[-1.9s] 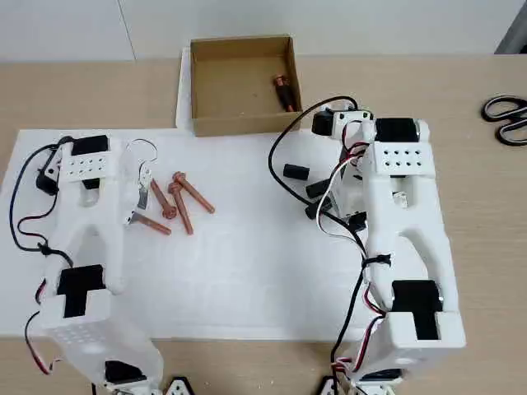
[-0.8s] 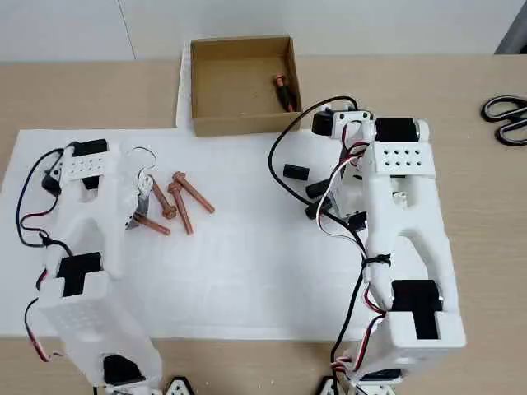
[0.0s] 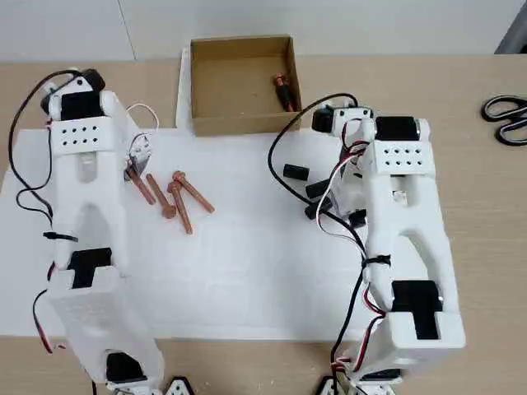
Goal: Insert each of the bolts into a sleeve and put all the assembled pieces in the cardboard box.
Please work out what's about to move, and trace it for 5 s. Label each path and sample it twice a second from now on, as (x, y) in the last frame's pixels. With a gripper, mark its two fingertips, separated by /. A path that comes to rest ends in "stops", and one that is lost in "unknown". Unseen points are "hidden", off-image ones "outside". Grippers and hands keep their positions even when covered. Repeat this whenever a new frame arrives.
copper bolt: (140, 184) (161, 148) (169, 158) (209, 162) (234, 153) (255, 151) (267, 165) (274, 179) (277, 186) (276, 194) (276, 204)
black sleeve: (360, 217) (371, 179) (369, 205) (325, 202) (292, 219) (281, 230) (282, 231) hidden hidden hidden hidden
left gripper: (137, 169)/(127, 178) (166, 138)/(152, 143) (179, 153)/(162, 156) (217, 159)/(202, 161) (243, 150)/(227, 151) (265, 150)/(248, 149) (277, 165)/(259, 163) (284, 179)/(268, 179) (287, 187)/(270, 187) (286, 195)/(270, 194) (285, 206)/(269, 204)
right gripper: (352, 211)/(360, 226) (359, 184)/(380, 179) (358, 212)/(378, 205) (317, 205)/(335, 198) (283, 223)/(301, 215) (271, 235)/(290, 227) (271, 237)/(291, 229) stops

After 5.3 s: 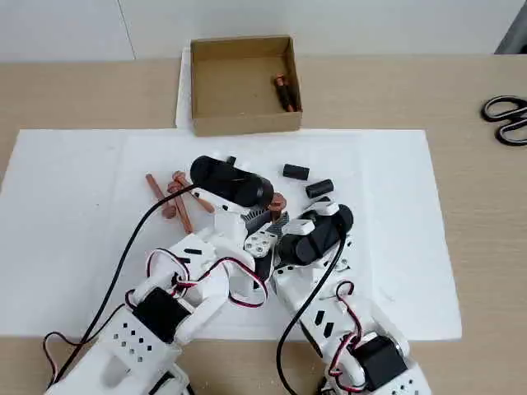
copper bolt: (276, 211) (276, 220) (278, 225) (281, 230) (282, 233) hidden (290, 63) hidden hidden hidden (268, 96)
black sleeve: hidden hidden hidden hidden (282, 235) hidden hidden hidden hidden hidden (269, 100)
left gripper: (285, 213)/(269, 211) (284, 222)/(268, 219) (277, 220)/(251, 214) (270, 217)/(234, 209) (218, 213)/(176, 210) (147, 210)/(103, 215) (148, 212)/(103, 217) (149, 215)/(104, 219) stops
right gripper: (269, 240)/(289, 232) (268, 240)/(288, 232) (270, 239)/(289, 231) (271, 237)/(291, 230) (291, 229)/(310, 222) (308, 162)/(326, 154) (286, 81)/(303, 74) (273, 91)/(291, 84) (260, 100)/(278, 94) (263, 69)/(291, 57) (280, 56)/(313, 44)

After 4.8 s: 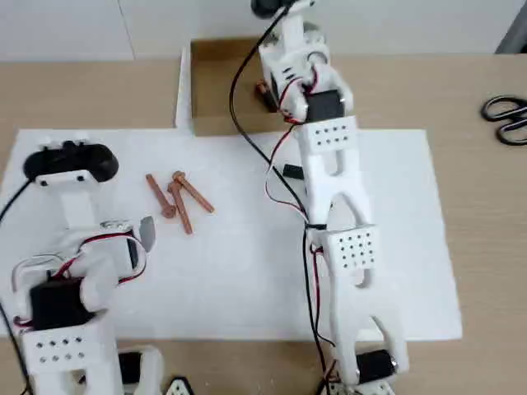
right gripper: (265, 50)/(298, 35) (302, 65)/(336, 57) (317, 83)/(353, 79) (307, 133)/(340, 129) (299, 187)/(330, 181) (300, 205)/(330, 199) (301, 207)/(331, 201) (304, 207)/(334, 201) (310, 227)/(338, 219) (312, 236)/(338, 224) (312, 235)/(338, 222)

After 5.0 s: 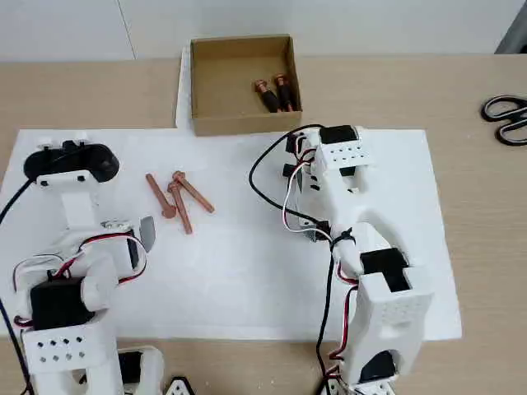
copper bolt: (193, 192) (193, 192) (193, 192) (193, 192) (193, 192) (193, 192) (193, 192) (193, 192) (193, 191) (194, 188) (189, 180)
left gripper: (150, 217)/(105, 221) (150, 217)/(105, 221) (150, 220)/(105, 224) (150, 220)/(105, 224) (155, 217)/(111, 221) (179, 204)/(138, 208) (203, 191)/(165, 194) (213, 169)/(179, 178) (209, 168)/(180, 191) (205, 164)/(181, 187) (199, 163)/(179, 175)
right gripper: (312, 235)/(338, 222) (311, 235)/(338, 223) (297, 232)/(325, 220) (304, 236)/(325, 227) (319, 229)/(337, 224) (324, 219)/(342, 215) (328, 208)/(346, 205) stops

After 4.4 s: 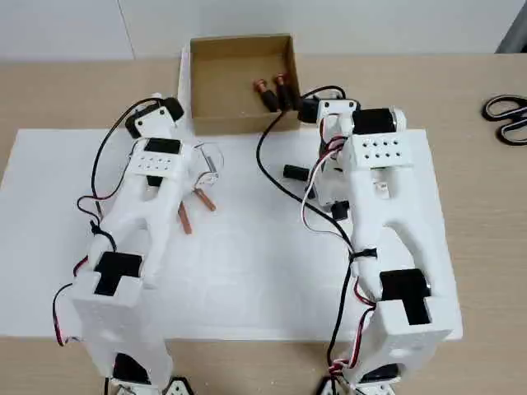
copper bolt: (195, 190) (190, 182) (186, 173) (173, 200) (156, 258) (152, 270) (154, 271) (155, 273) (156, 274) (154, 266) (145, 231)
left gripper: (207, 165)/(181, 189) (201, 163)/(180, 177) (195, 161)/(178, 165) (181, 193)/(167, 191) (164, 251)/(150, 248) (161, 264)/(147, 260) (164, 265)/(148, 261) (167, 266)/(149, 262) (171, 265)/(150, 260) (164, 256)/(150, 252) (155, 220)/(140, 218)

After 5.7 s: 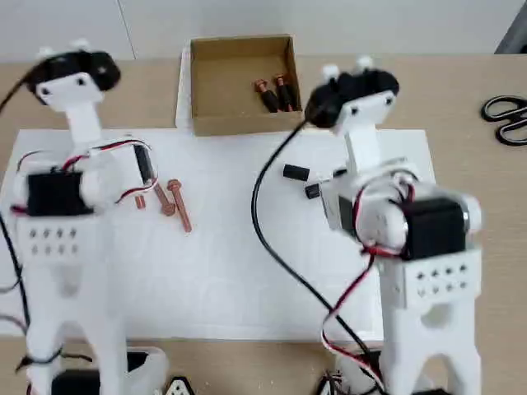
copper bolt: (136, 179) (169, 138) (219, 136) (260, 148) (267, 150) (256, 151) (264, 166) (268, 173) (271, 180) (271, 193) (272, 203)
black sleeve: (341, 178) (301, 207) hidden hidden hidden hidden hidden hidden hidden hidden hidden
left gripper: (142, 166)/(126, 169) (178, 132)/(161, 134) (229, 132)/(212, 133) (269, 145)/(253, 144) (278, 148)/(260, 146) (267, 150)/(248, 149) (275, 165)/(256, 164) (279, 173)/(261, 171) (282, 181)/(264, 178) (280, 196)/(264, 192) (280, 207)/(264, 202)
right gripper: (329, 184)/(351, 176) (290, 215)/(310, 206) (281, 220)/(301, 211) (278, 221)/(298, 214) (271, 226)/(291, 218) (271, 228)/(291, 220) (270, 229)/(290, 221) (267, 230)/(287, 222) stops

